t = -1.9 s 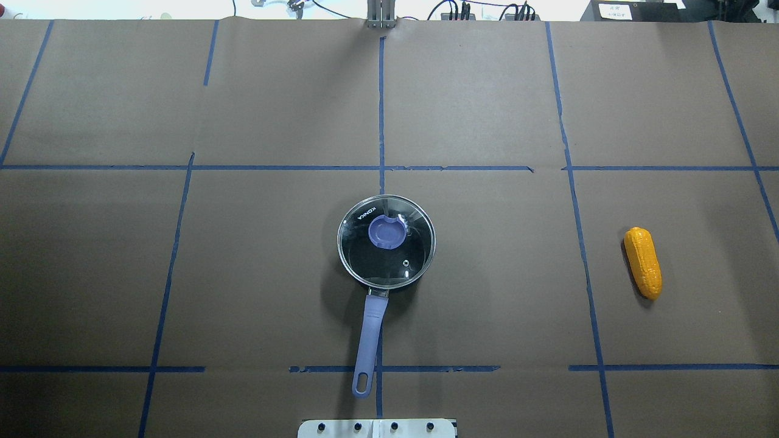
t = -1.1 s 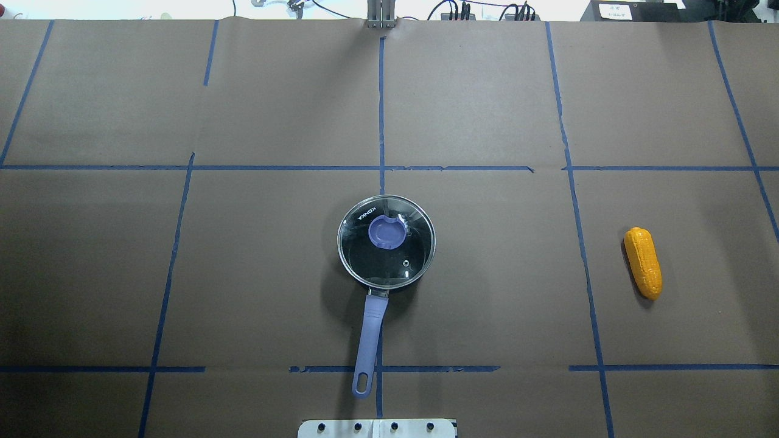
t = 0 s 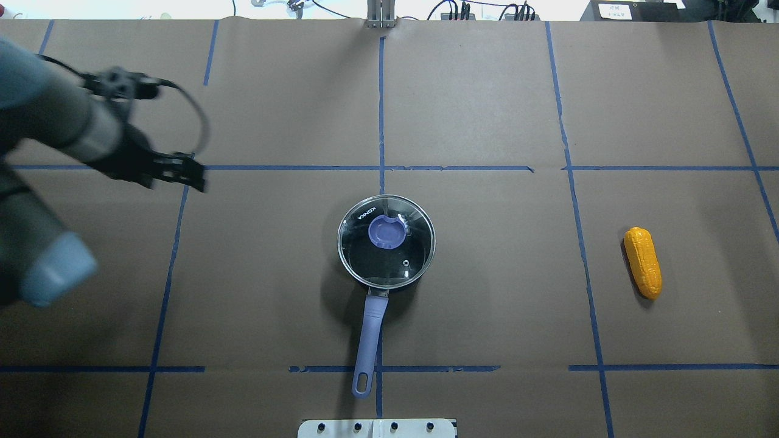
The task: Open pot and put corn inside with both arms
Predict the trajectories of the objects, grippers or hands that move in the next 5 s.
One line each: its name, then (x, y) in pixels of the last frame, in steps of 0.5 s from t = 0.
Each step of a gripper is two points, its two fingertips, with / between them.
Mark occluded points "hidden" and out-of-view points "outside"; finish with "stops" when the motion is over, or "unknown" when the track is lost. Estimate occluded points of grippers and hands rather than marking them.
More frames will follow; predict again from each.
glass lid with blue knob: (386, 241) (386, 241) (386, 241) (386, 241) (386, 241) (364, 227) (318, 212) (220, 216) (213, 236) (223, 247) (234, 258)
robot's left gripper: (153, 183)/(201, 187) (321, 221)/(375, 221) (362, 232)/(416, 233) (367, 233)/(418, 234) (370, 234)/(416, 234) (371, 222)/(407, 222) (303, 202)/(340, 206) (204, 205)/(236, 214) (198, 226)/(229, 234) (221, 250)/(251, 257) (215, 247)/(257, 257)

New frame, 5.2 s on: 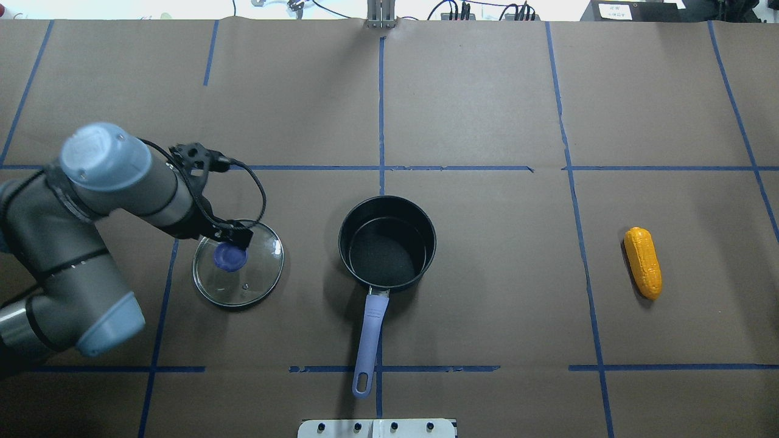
yellow corn cob: (643, 263) (643, 263) (643, 263) (643, 263) (643, 263) (642, 263) (620, 256) (537, 226) (451, 231) (382, 237) (386, 243)
robot's left gripper: (196, 228)/(239, 239) (42, 156)/(82, 175) outside outside stops
robot's right gripper: outside outside (762, 189)/outside (666, 220)/(711, 217) (621, 259)/(664, 256) (620, 268)/(654, 264) (612, 264)/(630, 262) (519, 228)/(538, 227) (396, 221)/(417, 221) (370, 237)/(392, 237) (361, 233)/(410, 232)

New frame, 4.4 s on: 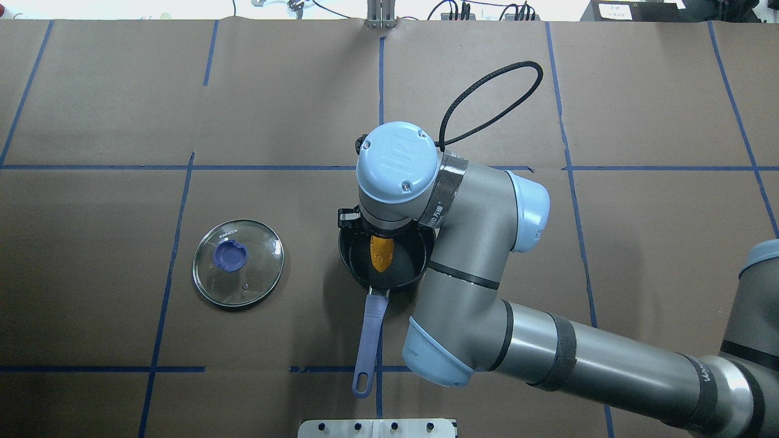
yellow corn cob: (381, 236) (385, 242) (389, 248) stops
robot's right gripper: (370, 235)/(391, 235) (359, 237)/(406, 237) (434, 181)/(482, 178) (656, 128)/(698, 114) outside outside stops

